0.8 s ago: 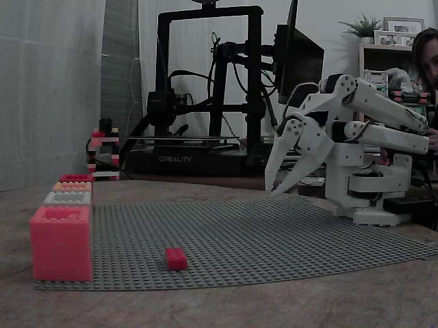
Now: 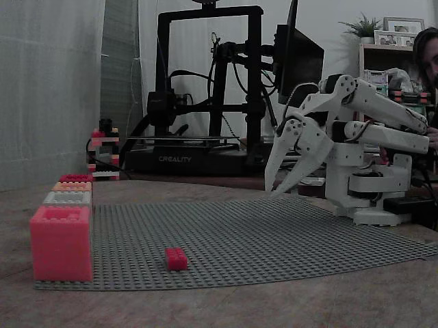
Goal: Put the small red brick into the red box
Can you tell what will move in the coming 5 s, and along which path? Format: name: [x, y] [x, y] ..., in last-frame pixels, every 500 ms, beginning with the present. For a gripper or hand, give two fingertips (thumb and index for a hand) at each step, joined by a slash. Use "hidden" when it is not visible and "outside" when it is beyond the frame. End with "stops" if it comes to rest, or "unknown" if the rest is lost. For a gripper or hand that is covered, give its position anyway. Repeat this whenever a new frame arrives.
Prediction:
small red brick: [176, 259] [176, 259] [176, 259] [176, 259] [176, 259] [176, 259] [151, 227] [127, 194] [103, 162] [99, 131] [98, 131]
human hand on the left: [385, 153]/[386, 161] [373, 139]/[370, 143] outside outside outside outside outside outside outside [357, 107]/[353, 100] [356, 115]/[352, 107]
human hand on the right: [430, 128]/[426, 131] [426, 111]/[421, 117] [417, 100]/[411, 105] [412, 103]/[406, 107] [407, 105]/[400, 109] [402, 107]/[394, 111] [401, 106]/[393, 110] [400, 105]/[391, 108] [399, 104]/[390, 107] [401, 100]/[392, 103] [401, 100]/[393, 103]
gripper: [270, 195]/[270, 195] [248, 168]/[242, 164] [226, 179]/[208, 172] [209, 214]/[182, 209] [201, 234]/[172, 232] [195, 252]/[165, 250] [194, 263]/[167, 261] [184, 257]/[173, 255] [106, 174]/[97, 168] [96, 126]/[90, 121] [99, 138]/[94, 132]

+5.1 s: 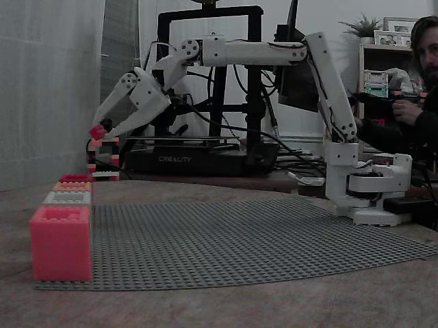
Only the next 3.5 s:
small red brick: [98, 132] [90, 165] [79, 161] hidden hidden hidden hidden hidden
human hand on the left: [356, 117]/[352, 109] outside outside outside [363, 109]/[356, 107] [384, 125]/[378, 128] outside outside
human hand on the right: [401, 100]/[393, 103] [393, 104]/[384, 109] [390, 107]/[381, 112] [391, 106]/[382, 111] [404, 101]/[395, 105] [428, 106]/[422, 111] [434, 130]/[429, 135] [433, 131]/[428, 135]
gripper: [100, 138]/[95, 132] [94, 169]/[89, 163] [82, 167]/[77, 161] [81, 165]/[75, 157] [90, 152]/[90, 152] [204, 156]/[204, 156] [265, 185]/[265, 185] [270, 194]/[270, 194]

